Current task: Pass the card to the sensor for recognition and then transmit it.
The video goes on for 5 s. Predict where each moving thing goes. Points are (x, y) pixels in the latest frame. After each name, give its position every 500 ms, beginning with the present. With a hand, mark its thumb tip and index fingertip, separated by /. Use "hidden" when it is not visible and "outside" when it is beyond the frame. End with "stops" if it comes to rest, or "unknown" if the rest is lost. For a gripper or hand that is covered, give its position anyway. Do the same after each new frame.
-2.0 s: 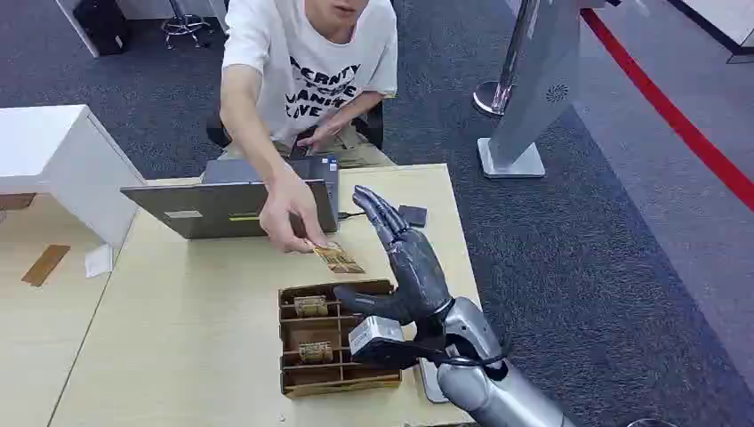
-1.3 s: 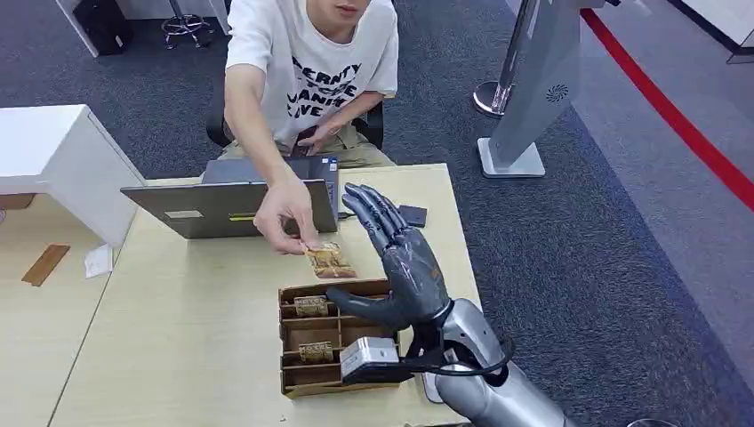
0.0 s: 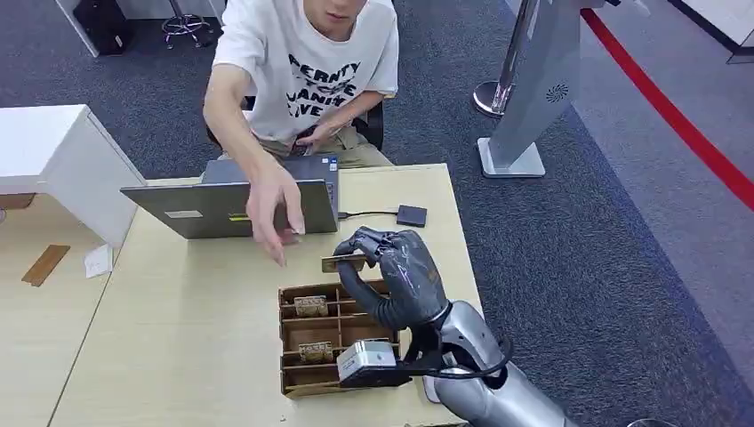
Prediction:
gold printed card: (344, 263) (401, 241) (465, 268) (478, 312) (457, 348) (443, 358) (449, 355) (452, 356) stops
smartphone: (302, 144) (286, 145) (284, 146) (290, 141) stops
robot hand: (344, 263)/(336, 252) (409, 242)/(406, 225) (479, 265)/(475, 250) (487, 306)/(486, 293) (459, 339)/(461, 324) (446, 348)/(448, 332) (452, 346)/(453, 331) stops
human hand on the left: (299, 231)/(284, 263) (272, 143)/(270, 162) (279, 142)/(275, 162) (258, 128)/(251, 150) (266, 138)/(267, 152) (274, 135)/(271, 150) (275, 137)/(272, 150) (274, 140)/(272, 151) stops

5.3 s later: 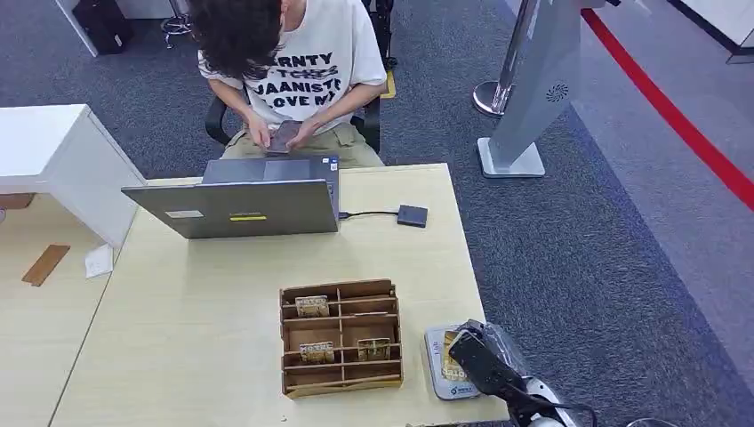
smartphone: (284, 137) (285, 138) (286, 139) (290, 141) (291, 142) (288, 141) (281, 138) (267, 133) (261, 134) (255, 134) (254, 134)
human hand on the left: (267, 142)/(265, 150) (267, 143)/(266, 151) (267, 144)/(266, 152) (286, 133)/(274, 152) (292, 127)/(276, 153) (284, 129)/(272, 151) (273, 131)/(264, 147) (258, 127)/(250, 142) (253, 131)/(244, 144) (249, 133)/(239, 145) (248, 132)/(237, 145)
human hand on the right: (287, 144)/(293, 149) (290, 146)/(296, 150) (293, 147)/(298, 151) (297, 150)/(303, 153) (299, 150)/(305, 153) (295, 146)/(302, 153) (295, 140)/(302, 152) (330, 132)/(335, 143) (332, 116)/(337, 127) (331, 104)/(336, 115) (322, 106)/(329, 115)

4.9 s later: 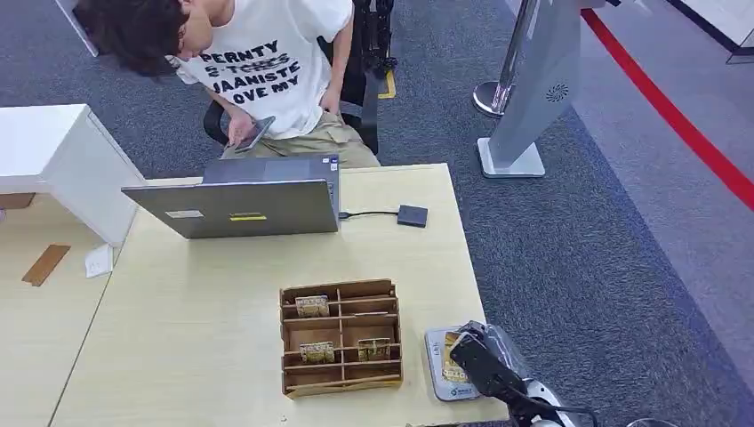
gold printed card: (458, 356) (459, 357) (463, 338) (469, 295) (455, 244) (427, 177) (415, 151) (398, 156) (380, 161) (366, 171) (364, 173)
smartphone: (254, 134) (254, 133) (254, 132) (255, 133) (254, 134) (258, 135) (261, 136) (261, 135) (264, 135) (274, 141) (303, 146)
robot hand: (458, 344)/(459, 329) (458, 345)/(460, 330) (465, 329)/(468, 314) (478, 291)/(480, 276) (463, 241)/(462, 225) (427, 175)/(426, 160) (411, 148)/(412, 134) (395, 156)/(397, 142) (379, 164)/(378, 150) (364, 170)/(362, 156) (362, 172)/(358, 158)
human hand on the left: (249, 132)/(237, 145) (248, 130)/(237, 143) (248, 129)/(238, 142) (248, 129)/(238, 142) (247, 129)/(237, 142) (253, 126)/(240, 143) (258, 121)/(244, 143) (259, 119)/(243, 142) (268, 116)/(244, 141) (278, 123)/(255, 148) (306, 129)/(287, 152)

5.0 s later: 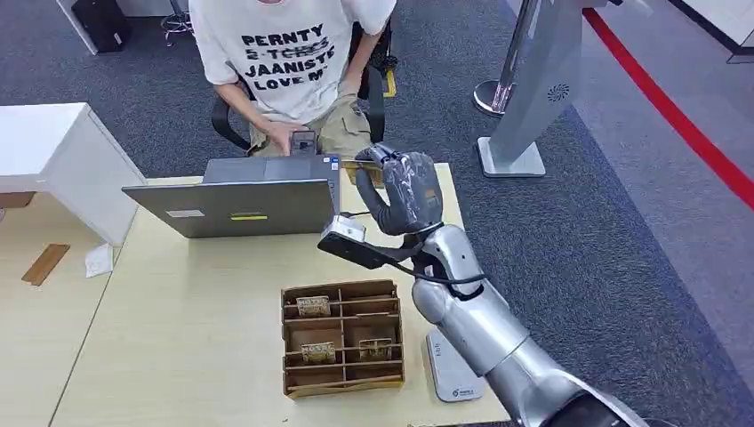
gold printed card: (364, 173) (365, 173) (365, 173) (382, 173) (392, 175) stops
smartphone: (303, 146) (304, 146) (305, 145) (307, 147) (309, 149) (309, 149) (309, 149) (309, 148) (307, 148) (318, 151) (340, 152)
robot hand: (362, 172)/(358, 158) (361, 174)/(358, 160) (360, 176)/(358, 162) (351, 194)/(363, 138) (359, 214)/(396, 142) (386, 231)/(451, 178) (416, 279)/(434, 229) (461, 302)/(401, 285) (471, 320)/(392, 303) (452, 341)/(392, 299) (381, 381)/(390, 281)
human hand on the left: (306, 129)/(287, 152) (306, 129)/(288, 152) (306, 130)/(290, 152) (306, 131)/(291, 153) (304, 134)/(291, 153) (301, 138)/(292, 153) (306, 135)/(292, 153) (307, 136)/(292, 153) (303, 141)/(291, 154) (313, 147)/(301, 154) (333, 146)/(322, 154)
human hand on the right: outside outside (352, 166)/(351, 180) (369, 163)/(373, 175) (366, 140)/(372, 152) (342, 100)/(345, 115) (341, 87)/(352, 99) (335, 85)/(345, 96) (334, 90)/(341, 99) (342, 91)/(350, 101) (351, 121)/(359, 132)

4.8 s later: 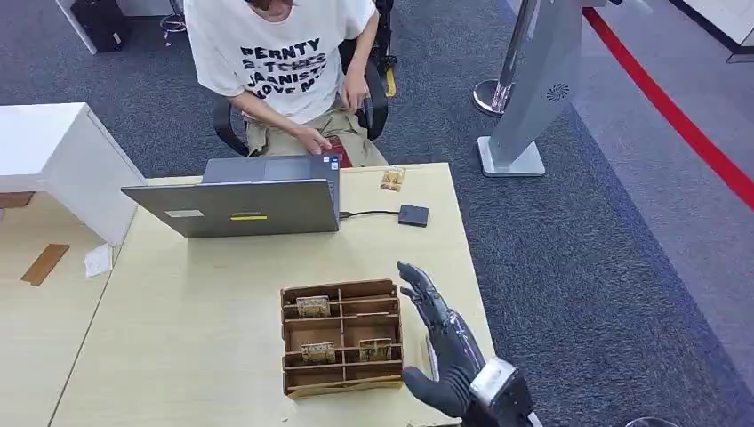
white earbud case: hidden hidden (372, 155) (355, 149) (360, 143) (369, 160) (373, 186) stops
robot hand: (405, 373)/(402, 289) (348, 388)/(370, 282) (352, 364)/(347, 341) (348, 350)/(342, 343) (348, 341)/(344, 328) (351, 334)/(349, 318) (352, 330)/(345, 304) (358, 327)/(353, 307) (362, 325)/(359, 308) (365, 323)/(361, 306) (368, 322)/(366, 306)
human hand on the left: (330, 145)/(319, 153) (337, 147)/(326, 155) (330, 146)/(322, 155) (343, 139)/(337, 154) (358, 137)/(358, 150) (369, 146)/(368, 159) (370, 150)/(371, 163) (322, 123)/(319, 137) (298, 119)/(295, 130) stops
human hand on the right: (344, 99)/(352, 111) (363, 151)/(370, 161) (368, 149)/(375, 162) (355, 143)/(359, 156) (365, 139)/(364, 153) (373, 144)/(375, 155) (372, 147)/(376, 158) (324, 124)/(320, 136) (300, 119)/(297, 131) stops

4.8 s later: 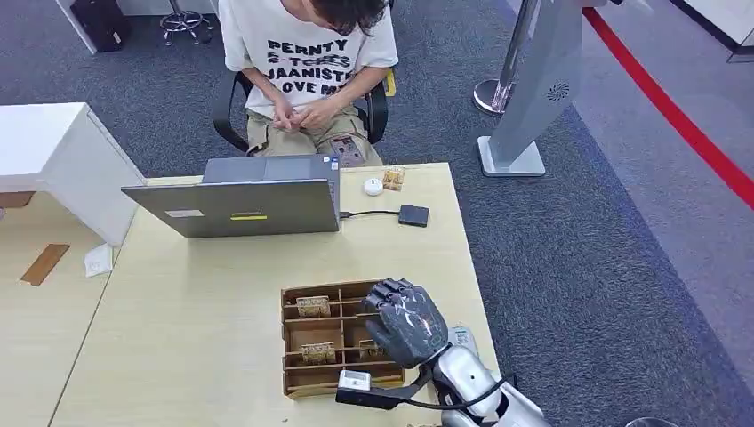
pale gold card: (371, 317) (374, 316) (376, 312) (378, 299) (384, 286) (389, 284) (388, 278) (388, 272) (389, 219) (390, 166) (386, 147)
robot hand: (368, 323)/(364, 306) (370, 320)/(368, 307) (373, 316)/(371, 305) (383, 305)/(382, 294) (401, 297)/(401, 286) (413, 297)/(412, 287) (412, 290)/(410, 280) (410, 283)/(409, 274) (403, 228)/(404, 217) (396, 173)/(399, 161) (390, 152)/(391, 140)
human hand on the left: (292, 119)/(289, 130) (297, 121)/(294, 130) (297, 122)/(296, 131) (296, 120)/(297, 130) (304, 114)/(301, 125) (309, 110)/(301, 123) (309, 109)/(304, 122) (310, 109)/(306, 121) (329, 106)/(326, 130) (349, 104)/(346, 138) (365, 124)/(360, 148)
human hand on the right: (296, 117)/(296, 127) (303, 120)/(302, 130) (306, 122)/(304, 131) (306, 120)/(303, 128) (311, 115)/(305, 126) (310, 112)/(304, 124) (312, 113)/(307, 125) (313, 113)/(309, 125) (322, 110)/(320, 123) (331, 107)/(332, 121) (332, 114)/(329, 129)

